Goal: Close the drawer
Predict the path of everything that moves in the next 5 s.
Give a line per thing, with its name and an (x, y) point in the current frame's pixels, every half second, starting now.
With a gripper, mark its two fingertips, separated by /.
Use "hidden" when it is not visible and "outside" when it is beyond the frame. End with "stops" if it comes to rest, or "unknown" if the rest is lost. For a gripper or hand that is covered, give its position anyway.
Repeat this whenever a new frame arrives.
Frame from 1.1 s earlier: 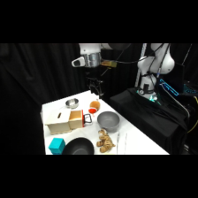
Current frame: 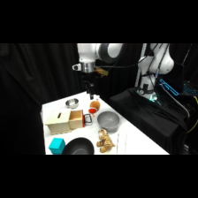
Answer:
wooden drawer with red front and black handle: (77, 119) (77, 119) (77, 119) (77, 119) (77, 119) (77, 119) (77, 119) (75, 120) (73, 120) (68, 121) (62, 122)
wooden box with slotted lid: (59, 122) (59, 122) (59, 122) (59, 122) (59, 122) (59, 122) (59, 122) (57, 122) (55, 123) stops
black robot gripper: (92, 99)/(89, 95) (91, 103)/(89, 100) (90, 107)/(89, 105) (89, 111)/(88, 109) (88, 114)/(88, 112) (87, 117)/(87, 116) (87, 120)/(87, 118) (85, 121)/(85, 119) (82, 121)/(82, 119) (76, 122)/(76, 120) (70, 123)/(70, 122)

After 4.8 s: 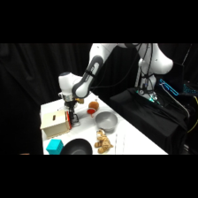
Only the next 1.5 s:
wooden drawer with red front and black handle: (64, 122) (60, 123) stops
black robot gripper: (72, 123)/(72, 121) (68, 124)/(68, 122) (70, 122)/(70, 120) (73, 106)/(72, 104)

